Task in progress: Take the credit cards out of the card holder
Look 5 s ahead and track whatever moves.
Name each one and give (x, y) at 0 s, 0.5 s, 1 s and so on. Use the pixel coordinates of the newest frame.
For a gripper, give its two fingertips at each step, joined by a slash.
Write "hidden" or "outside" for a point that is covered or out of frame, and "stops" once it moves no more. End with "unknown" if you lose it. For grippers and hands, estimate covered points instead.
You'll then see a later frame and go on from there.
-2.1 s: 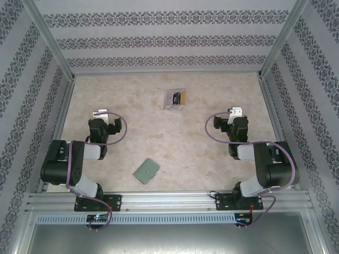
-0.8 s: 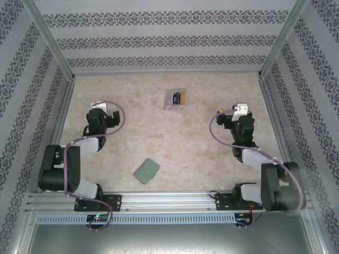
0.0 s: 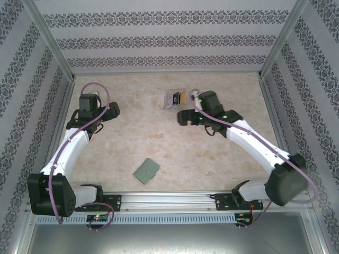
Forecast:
green card holder: (147, 171) (147, 171) (147, 171) (145, 172) (160, 147) (160, 141) (160, 141) (160, 141) (161, 140) stops
robot's left gripper: (96, 112)/(114, 106) (93, 115)/(111, 108) (91, 116)/(109, 110) (91, 116)/(110, 110) (111, 123)/(127, 117) (139, 133)/(154, 129) (149, 140)/(159, 136) (150, 141)/(157, 138) (156, 138)/(162, 135) (154, 140)/(159, 136) (156, 141)/(161, 138)
robot's right gripper: (180, 117)/(197, 114) (143, 153)/(153, 149) (147, 160)/(153, 157) (150, 161)/(150, 161) (164, 137)/(165, 137) (164, 130)/(174, 128) (166, 136)/(172, 138) (166, 138)/(170, 139) (165, 131)/(169, 132) (166, 134)/(169, 134) (166, 139)/(168, 139)

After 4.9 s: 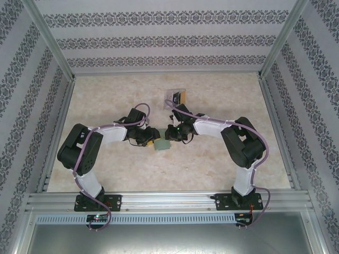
green card holder: (162, 139) (163, 138) (164, 137) (164, 136) (164, 135) (164, 135) (163, 135) (159, 135) (160, 134) (161, 133) (151, 132)
robot's left gripper: (155, 141)/(160, 137) (158, 138)/(162, 135) (160, 136)/(161, 135) (160, 136)/(161, 135) (160, 135)/(161, 134) (161, 135)/(161, 134) (160, 132)/(161, 132) (149, 124)/(161, 120) (131, 121)/(148, 116) (129, 125)/(146, 118) (126, 127)/(142, 120)
robot's right gripper: (166, 139)/(168, 139) (166, 138)/(169, 139) (169, 135)/(173, 136) (164, 134)/(169, 135) (164, 135)/(167, 135) (168, 135)/(168, 135) (178, 133)/(178, 133) (172, 133)/(177, 134) (169, 135)/(171, 135) (172, 127)/(173, 127) (160, 125)/(160, 125)

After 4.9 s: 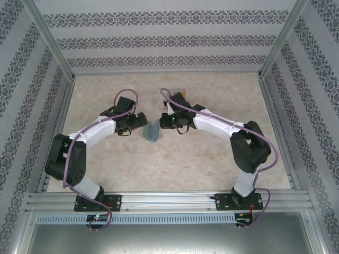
green card holder: (152, 131) (149, 133) (157, 132) (164, 133) stops
robot's left gripper: (127, 128)/(143, 120) (123, 124)/(140, 116) (133, 128)/(147, 120) (150, 129)/(158, 125) (166, 127)/(170, 125) (165, 127)/(169, 126) (154, 128)/(158, 127) (154, 132)/(160, 130) stops
robot's right gripper: (161, 125)/(161, 125) (160, 122)/(160, 122) (168, 124)/(169, 124) (184, 130)/(185, 130) (183, 130)/(189, 131) (177, 124)/(182, 125) (167, 136)/(171, 136) (170, 137)/(174, 137) stops

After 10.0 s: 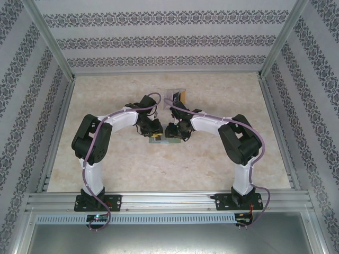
robot's left gripper: (159, 134)/(162, 133) (159, 134)/(164, 132) (163, 132)/(166, 131) (170, 128)/(174, 126) (165, 127)/(170, 125) (155, 128)/(158, 127) (155, 131)/(158, 130) stops
robot's right gripper: (168, 137)/(175, 138) (168, 137)/(174, 138) (169, 136)/(175, 137) (177, 130)/(184, 131) (173, 128)/(179, 129) (165, 132)/(168, 133) (164, 131)/(166, 132) (163, 131)/(165, 132) (164, 130)/(166, 131) (165, 131)/(166, 131) (168, 130)/(168, 130)

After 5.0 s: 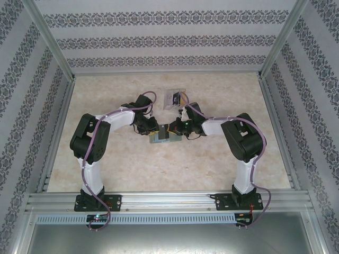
black credit card: (164, 132) (163, 132) (163, 132) (164, 132) (168, 127) (174, 115) (175, 103) (175, 97) (175, 95) (177, 98) (178, 99)
robot's left gripper: (155, 132)/(158, 131) (156, 131)/(159, 130) (157, 131)/(159, 130) (156, 132)/(158, 132) (154, 132)/(162, 129) (155, 116)/(168, 110) (167, 109)/(173, 103) (174, 98)/(174, 98) (173, 96)/(173, 96) (148, 113)/(160, 103) (136, 119)/(150, 110)
robot's right gripper: (168, 130)/(168, 130) (168, 130)/(169, 131) (166, 131)/(169, 132) (165, 131)/(167, 132) (175, 129)/(175, 129) (179, 114)/(179, 114) (179, 102)/(180, 102) (180, 98)/(180, 98) (177, 99)/(177, 99) (179, 102)/(179, 102) (179, 101)/(179, 101)

